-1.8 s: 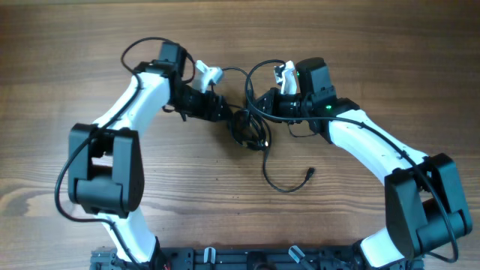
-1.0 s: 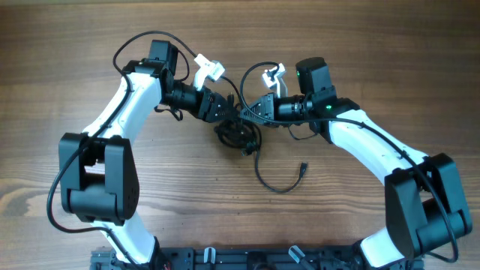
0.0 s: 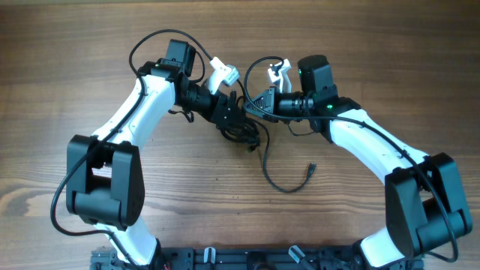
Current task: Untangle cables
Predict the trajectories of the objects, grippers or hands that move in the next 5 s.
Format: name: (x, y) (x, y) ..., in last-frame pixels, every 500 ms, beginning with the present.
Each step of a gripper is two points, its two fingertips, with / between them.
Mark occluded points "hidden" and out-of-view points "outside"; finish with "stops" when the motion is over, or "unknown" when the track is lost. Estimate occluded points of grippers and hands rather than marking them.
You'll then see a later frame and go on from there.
tangled black cables: (249, 133) (242, 132) (239, 131) (241, 129) (241, 130) (241, 130) (242, 130) (242, 130) (242, 130) (243, 127) (231, 123)
robot's left gripper: (238, 112)/(243, 116) (225, 104)/(228, 105) (209, 102)/(222, 102) (216, 105)/(232, 98) (233, 107)/(233, 107) (208, 113)/(222, 101) (222, 116)/(232, 106) (226, 122)/(238, 107) (229, 113)/(229, 112) (225, 112)/(225, 112) (214, 111)/(214, 111)
robot's right gripper: (243, 107)/(244, 108) (245, 109)/(245, 110) (246, 115)/(246, 115) (250, 113)/(250, 113) (251, 114)/(251, 114) (251, 114)/(251, 114) (251, 114)/(251, 114) (251, 114)/(251, 114) (252, 114)/(252, 114) (269, 108)/(269, 108) (292, 116)/(292, 116)

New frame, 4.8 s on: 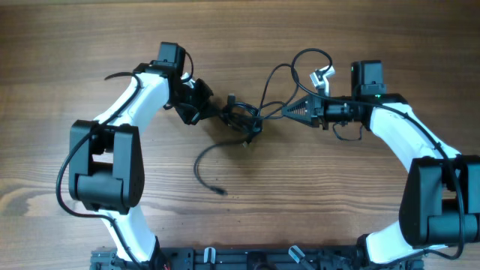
tangled black cables: (243, 124) (212, 121) (198, 123) (207, 127) (211, 127) (215, 127) (220, 126) (221, 132) (231, 142) (238, 142) (244, 143)
robot's left gripper: (217, 112)/(217, 111) (164, 111)/(164, 111) (179, 109)/(179, 108) (189, 108)/(203, 96) (186, 110)/(202, 96) (188, 110)/(204, 96) (189, 110)/(206, 96) (190, 110)/(206, 95) (191, 108)/(205, 95) (213, 105)/(225, 94) (232, 119)/(237, 116)
robot's right gripper: (285, 111)/(285, 112) (314, 126)/(314, 126) (262, 142)/(269, 144) (210, 151)/(220, 145) (185, 151)/(195, 136) (196, 138)/(210, 122) (211, 127)/(226, 113) (214, 125)/(215, 124) (213, 136)/(213, 135) (225, 137)/(226, 136) (229, 139)/(230, 138)

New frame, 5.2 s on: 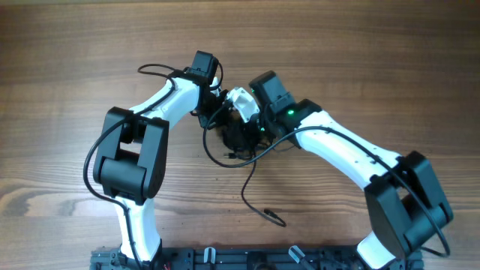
tangled black cables: (247, 144) (259, 143) (259, 143) (259, 143) (259, 143) (259, 143) (257, 142) (250, 140) (236, 140) stops
robot's left gripper: (234, 121)/(235, 121) (237, 123)/(237, 123) (238, 122)/(238, 122) (238, 122)/(239, 121) (238, 122)/(239, 121) (238, 122)/(239, 121) (238, 121)/(238, 121) (236, 115)/(236, 115) (230, 108)/(231, 106) (219, 113)/(219, 112) (217, 113)/(218, 112)
robot's right gripper: (230, 133)/(230, 132) (262, 80)/(262, 80) (264, 102)/(290, 112) (286, 89)/(312, 112) (286, 89)/(312, 112) (286, 89)/(312, 112) (286, 89)/(312, 112) (287, 88)/(309, 114) (274, 102)/(299, 117) (213, 132)/(224, 132) (198, 143)/(202, 142)

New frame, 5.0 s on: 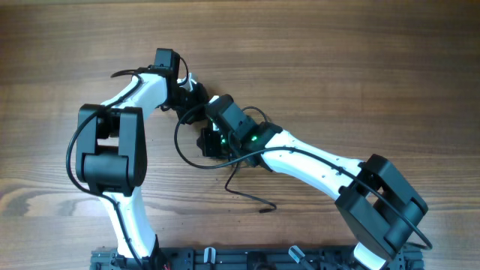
tangled black cables: (233, 140) (237, 141) (241, 141) (244, 138) (246, 136) (251, 129) (259, 126) (251, 125) (243, 125) (236, 124) (235, 122)
robot's left gripper: (217, 113)/(218, 112) (217, 114)/(218, 113) (216, 114)/(218, 113) (216, 114)/(218, 113) (216, 114)/(218, 113) (222, 111)/(227, 107) (224, 106)/(228, 98) (225, 111)/(233, 102) (227, 115)/(231, 112) (222, 115)/(222, 115) (215, 114)/(216, 113)
robot's right gripper: (198, 143)/(202, 142) (228, 131)/(230, 131) (226, 134)/(234, 135) (223, 130)/(232, 130) (227, 126)/(235, 126) (231, 118)/(231, 118) (242, 115)/(243, 115) (236, 115)/(236, 115) (217, 111)/(217, 111) (245, 100)/(245, 100) (249, 128)/(249, 128)

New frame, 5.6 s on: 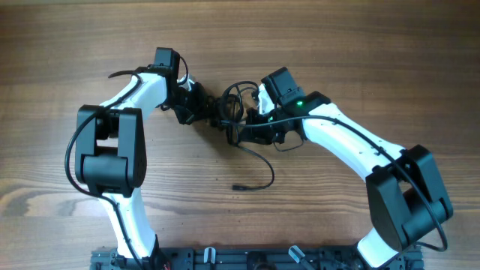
tangled black cables: (234, 120) (234, 119) (233, 119) (233, 119) (232, 119) (231, 119) (231, 118) (234, 117) (237, 113) (236, 111) (235, 109)
robot's right gripper: (240, 137)/(242, 138) (240, 125)/(253, 128) (250, 119)/(255, 121) (241, 129)/(241, 129) (230, 138)/(231, 139) (234, 131)/(237, 131) (204, 145)/(206, 144) (244, 141)/(244, 141) (259, 130)/(262, 130) (262, 123)/(266, 125) (262, 120)/(263, 121)

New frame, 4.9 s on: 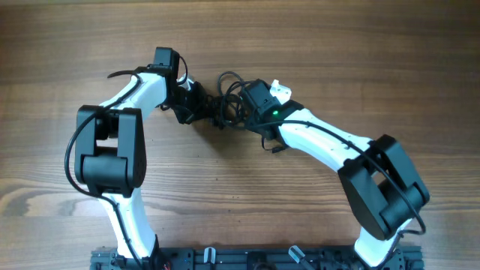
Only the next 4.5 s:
robot's right gripper: (261, 121)/(263, 121) (262, 120)/(263, 120) (253, 113)/(254, 113) (233, 122)/(233, 122) (225, 128)/(228, 127) (220, 140)/(230, 139) (242, 133)/(254, 134) (230, 137)/(241, 138) (218, 132)/(228, 133) (241, 126)/(252, 127)

